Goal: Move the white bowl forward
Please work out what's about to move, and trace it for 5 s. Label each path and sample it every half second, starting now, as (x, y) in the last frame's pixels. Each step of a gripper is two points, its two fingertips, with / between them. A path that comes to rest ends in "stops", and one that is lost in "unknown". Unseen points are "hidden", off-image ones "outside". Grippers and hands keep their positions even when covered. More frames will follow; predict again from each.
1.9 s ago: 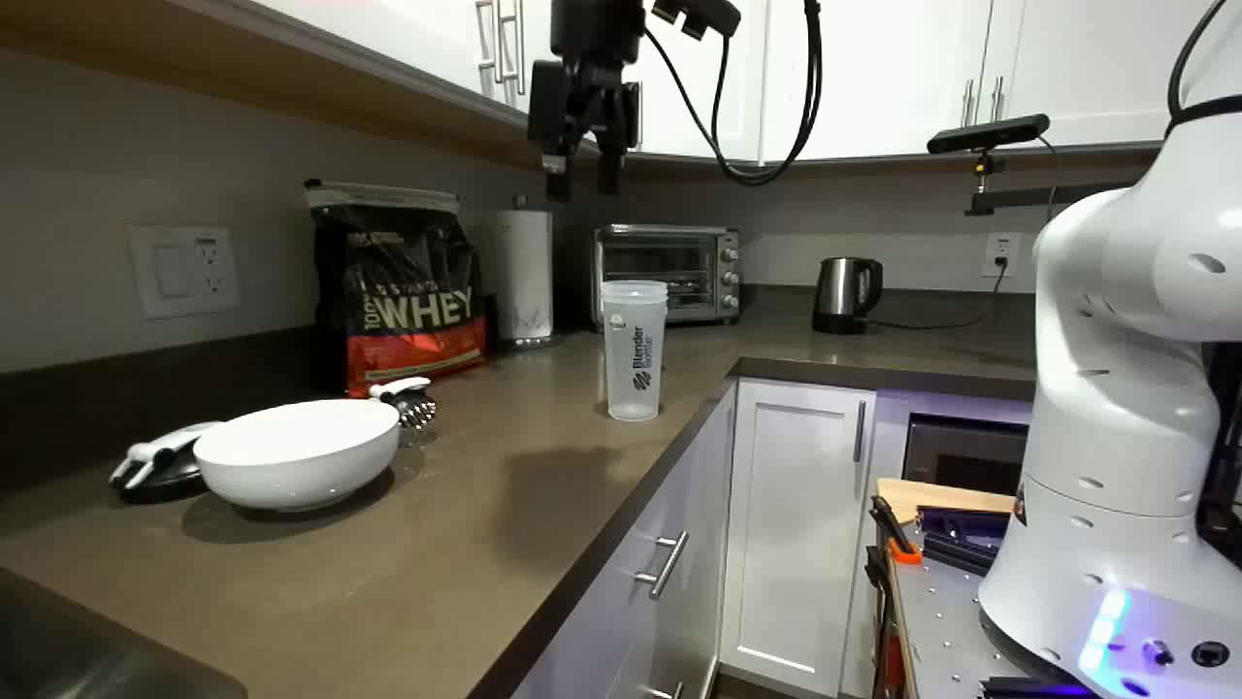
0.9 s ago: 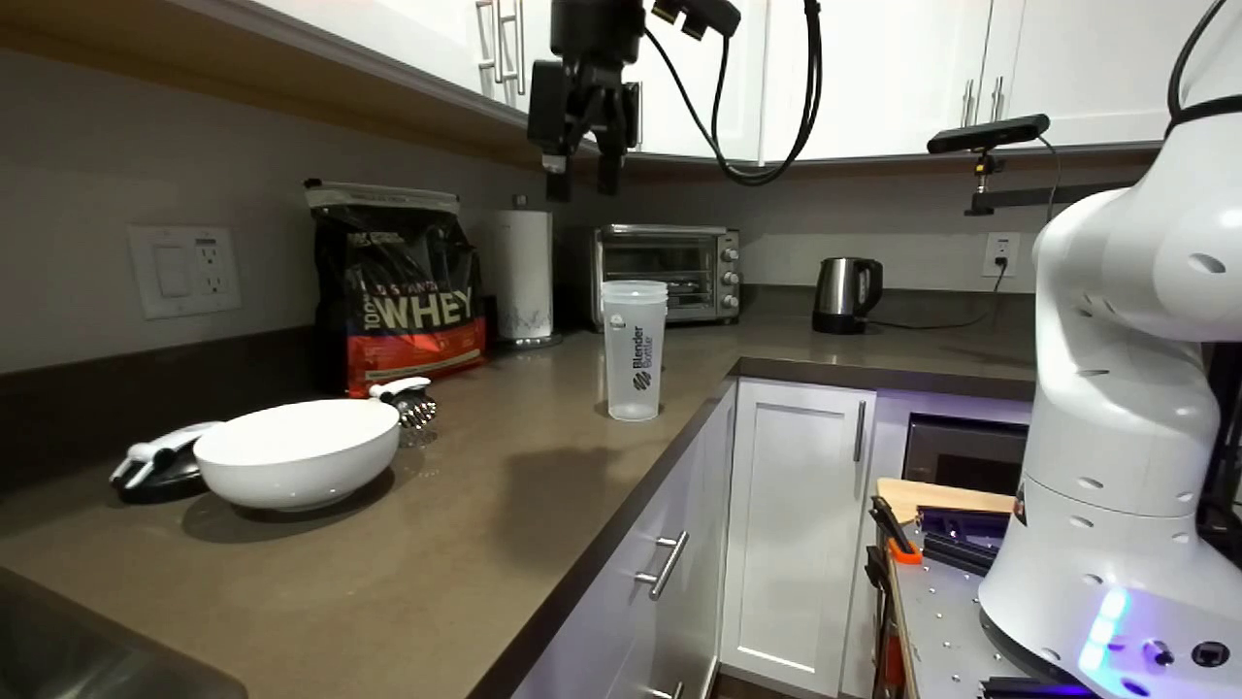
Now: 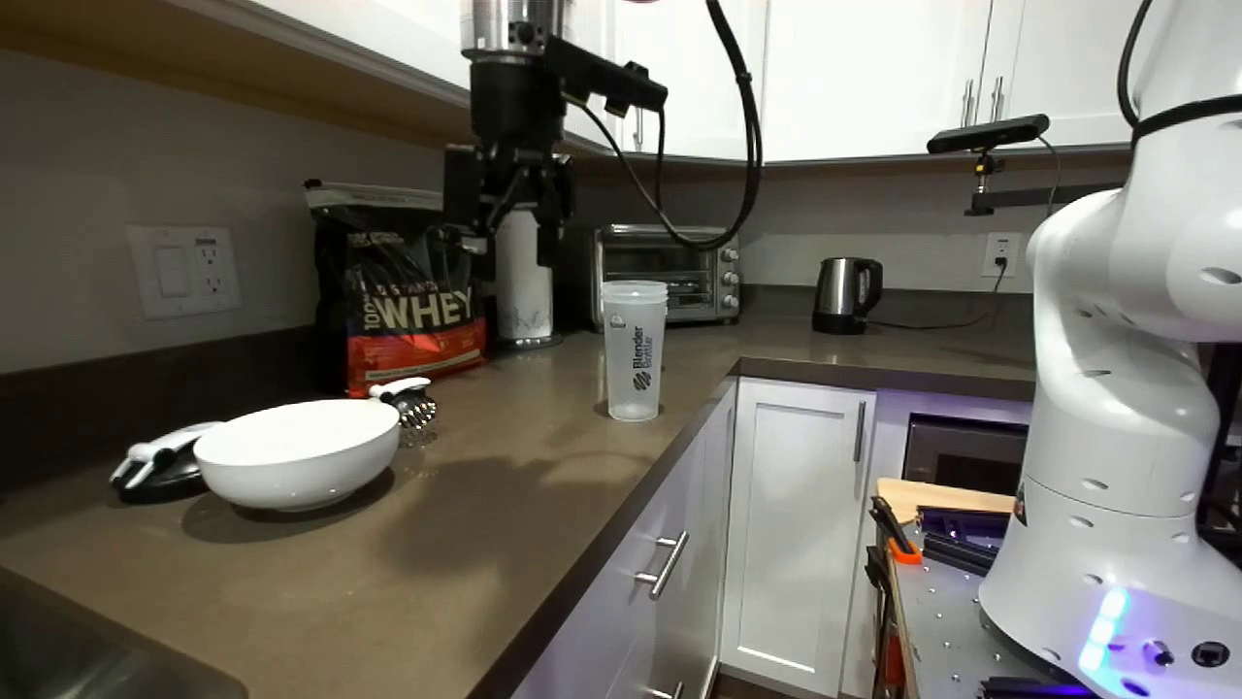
white bowl: (297, 454) (297, 454) (297, 454) (297, 454) (297, 454) (297, 454) (297, 454) (298, 454) (303, 454) (318, 452) (336, 450)
gripper: (547, 266)/(487, 281) (481, 287)/(404, 295) (442, 321)/(358, 329) (443, 356)/(359, 370) (459, 369)/(378, 384) (470, 384)/(389, 402) (474, 398)/(394, 418) (474, 398)/(394, 419) (478, 398)/(399, 418) (489, 399)/(411, 420) (502, 402)/(423, 424)

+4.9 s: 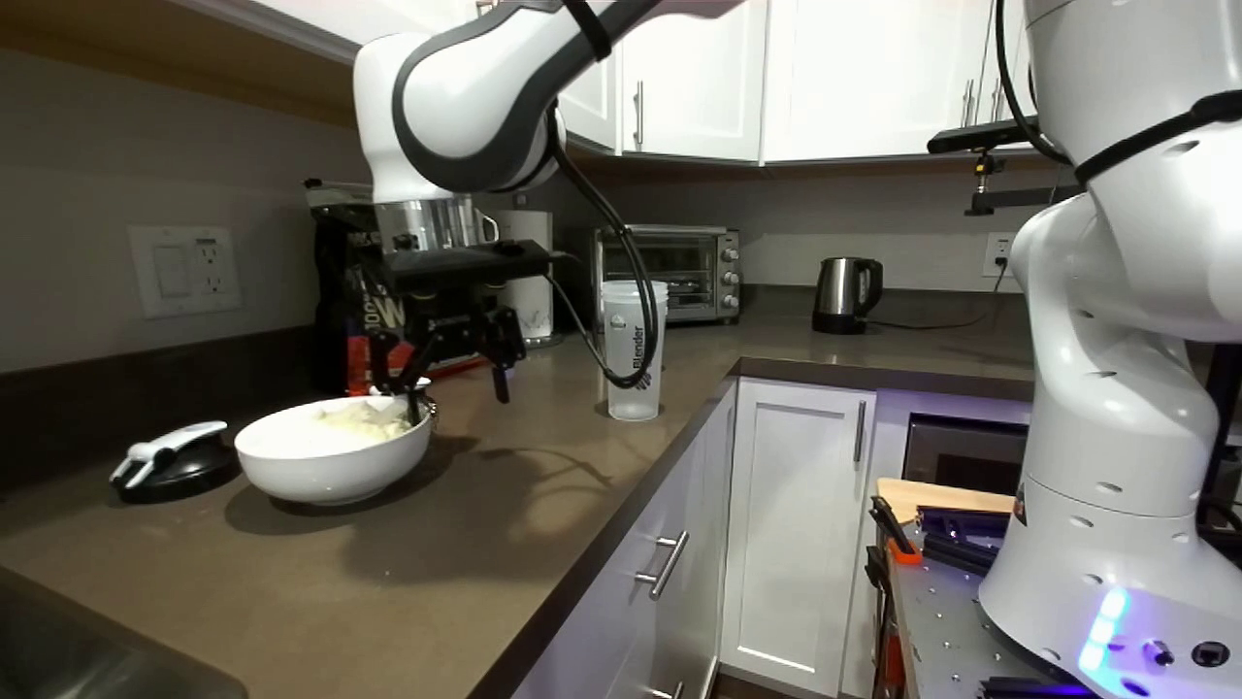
white bowl: (334, 450) (351, 450) (368, 450) (387, 451) (406, 453) (425, 455) (452, 457) (479, 458) (489, 458) stops
gripper: (500, 402)/(421, 424) (514, 402)/(436, 425) (530, 403)/(452, 428) (545, 406)/(468, 432) (559, 407)/(482, 435) (579, 407)/(503, 436) (606, 411)/(531, 441) (634, 406)/(562, 434) (634, 400)/(564, 427) (606, 372)/(533, 396) (572, 332)/(494, 347)

